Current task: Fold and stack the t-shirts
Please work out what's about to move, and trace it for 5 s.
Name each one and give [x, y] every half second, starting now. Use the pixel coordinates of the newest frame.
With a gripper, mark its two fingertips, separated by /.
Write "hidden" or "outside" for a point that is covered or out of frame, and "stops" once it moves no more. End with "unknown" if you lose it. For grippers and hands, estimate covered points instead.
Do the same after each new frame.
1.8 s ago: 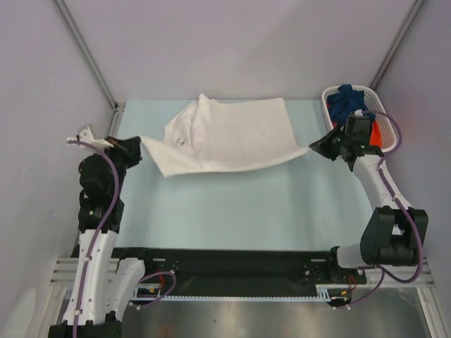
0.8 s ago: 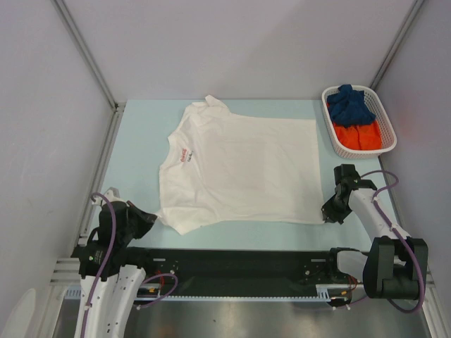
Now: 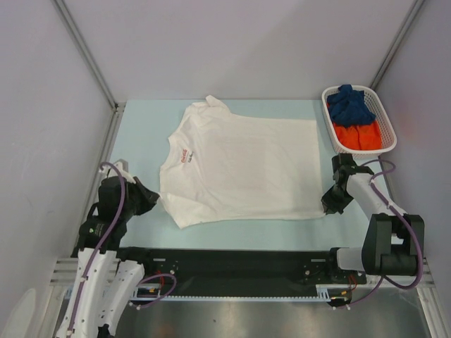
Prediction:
white t-shirt with red print: [237, 167] [235, 163] [232, 173] [232, 173] [230, 166] [230, 163] stops
robot's left gripper: [157, 194]/[157, 194] [133, 203]/[133, 203] [139, 219]/[139, 219] [155, 188]/[155, 188] [161, 157]/[161, 157] [165, 141]/[165, 141] [169, 135]/[169, 135] [141, 153]/[162, 143] [149, 206]/[162, 189] [150, 208]/[158, 194] [150, 203]/[155, 193]
robot's right gripper: [327, 212]/[327, 212] [326, 211]/[326, 211] [327, 212]/[327, 212] [326, 209]/[326, 209] [319, 179]/[319, 179] [314, 170]/[314, 170] [312, 168]/[312, 168] [310, 163]/[328, 172] [312, 197]/[324, 209] [312, 188]/[321, 199] [312, 187]/[321, 198]

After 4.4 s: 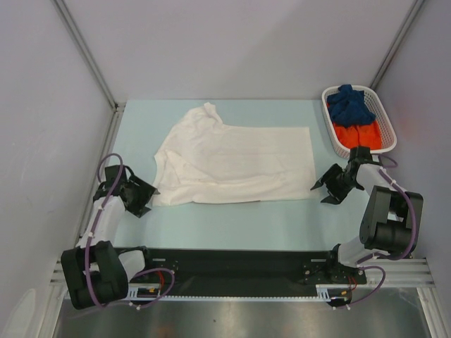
robot's left gripper: [150, 208]/[158, 193] [149, 204]/[155, 195] [151, 198]/[158, 190] [154, 193]/[160, 187] [154, 193]/[159, 187] [153, 193]/[159, 186] [146, 193]/[158, 182] [147, 181]/[156, 174] [163, 185]/[170, 178] [163, 187]/[170, 181] [163, 191]/[169, 186]
robot's right gripper: [312, 189]/[322, 200] [312, 187]/[321, 198] [311, 188]/[321, 199] [312, 190]/[321, 200] [314, 191]/[320, 197] [322, 200]/[322, 200] [323, 202]/[327, 205] [314, 173]/[321, 177] [309, 172]/[315, 175] [307, 174]/[310, 176] [312, 175]/[312, 175]

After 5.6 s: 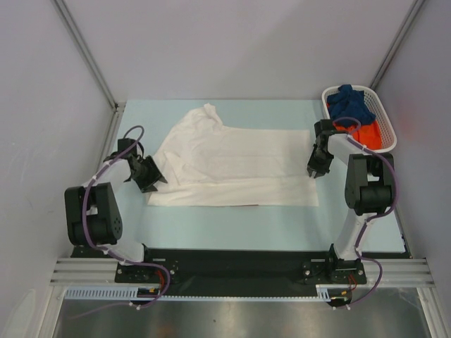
robot's left gripper: [157, 189]/[166, 182] [165, 184]/[173, 177] [149, 181]/[159, 173] [145, 183]/[150, 177] [143, 183]/[147, 176] [145, 185]/[149, 178] [145, 185]/[149, 178] [144, 186]/[149, 178] [146, 189]/[151, 181] [146, 189]/[151, 182] [137, 188]/[145, 179]
robot's right gripper: [312, 175]/[315, 176] [302, 162]/[317, 166] [232, 169]/[247, 168] [183, 159]/[190, 155] [176, 185]/[180, 180] [180, 183]/[185, 178] [182, 181]/[182, 181] [193, 162]/[193, 162] [207, 147]/[207, 147] [217, 151]/[217, 151] [224, 149]/[232, 146]

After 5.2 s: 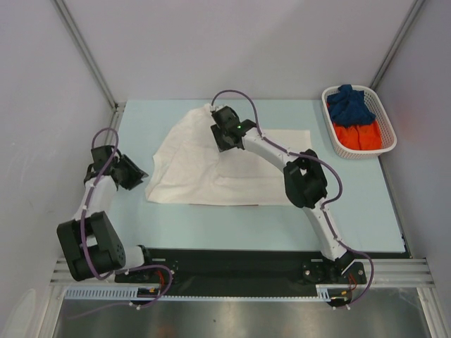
robot's left gripper: [142, 180]/[147, 175] [158, 195]/[158, 194] [154, 197]/[156, 194] [149, 191]/[152, 187] [157, 187]/[160, 184] [156, 188]/[159, 186] [154, 191]/[157, 188] [152, 192]/[154, 190] [152, 193]/[153, 192] [146, 200]/[147, 196] [143, 185]/[152, 175]
robot's right gripper: [222, 148]/[231, 144] [221, 170]/[226, 169] [271, 177]/[275, 177] [299, 190]/[303, 191] [309, 191]/[312, 192] [309, 187]/[311, 188] [312, 202]/[313, 202] [316, 205]/[317, 206] [307, 196]/[311, 198] [309, 197]/[313, 200] [290, 173]/[305, 176]

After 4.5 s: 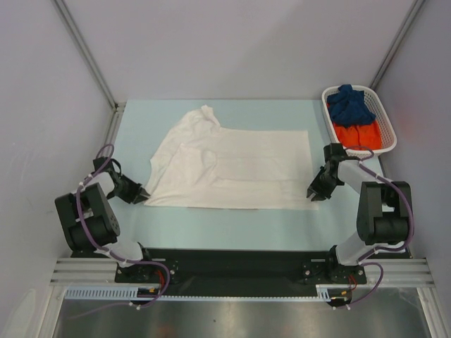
robot's left gripper: [146, 199]/[148, 196] [142, 188]/[151, 178] [168, 163]/[173, 158] [169, 146]/[178, 139] [175, 145]/[180, 142] [177, 148]/[183, 145] [178, 147]/[183, 145] [181, 145]/[184, 144] [182, 146]/[182, 146] [176, 141]/[176, 141] [173, 139]/[173, 139]
robot's right gripper: [309, 197]/[313, 200] [294, 177]/[309, 181] [220, 157]/[232, 157] [209, 154]/[217, 154] [206, 154]/[214, 154] [206, 156]/[214, 157] [206, 156]/[212, 157] [208, 155]/[214, 157] [211, 159]/[213, 159] [208, 147]/[208, 147] [209, 150]/[210, 150]

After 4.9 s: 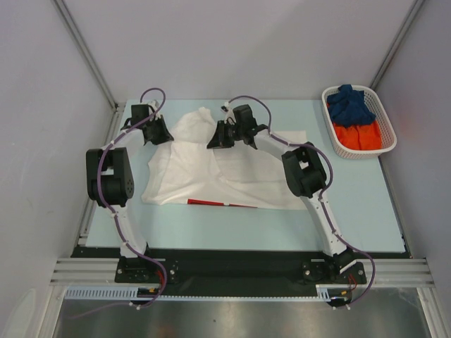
robot's left gripper: [173, 139]/[173, 139] [159, 145]/[174, 139] [159, 167]/[164, 164] [160, 190]/[161, 189] [148, 205]/[150, 204] [140, 200]/[152, 188] [150, 189]/[158, 184] [157, 188]/[161, 186] [157, 182]/[157, 182] [151, 177]/[157, 175] [152, 173]/[155, 171]
robot's right gripper: [208, 147]/[209, 147] [214, 151]/[221, 152] [258, 160]/[268, 160] [292, 196]/[300, 198] [305, 208]/[312, 210] [309, 208]/[315, 210] [298, 198]/[305, 201] [296, 199]/[303, 201] stops

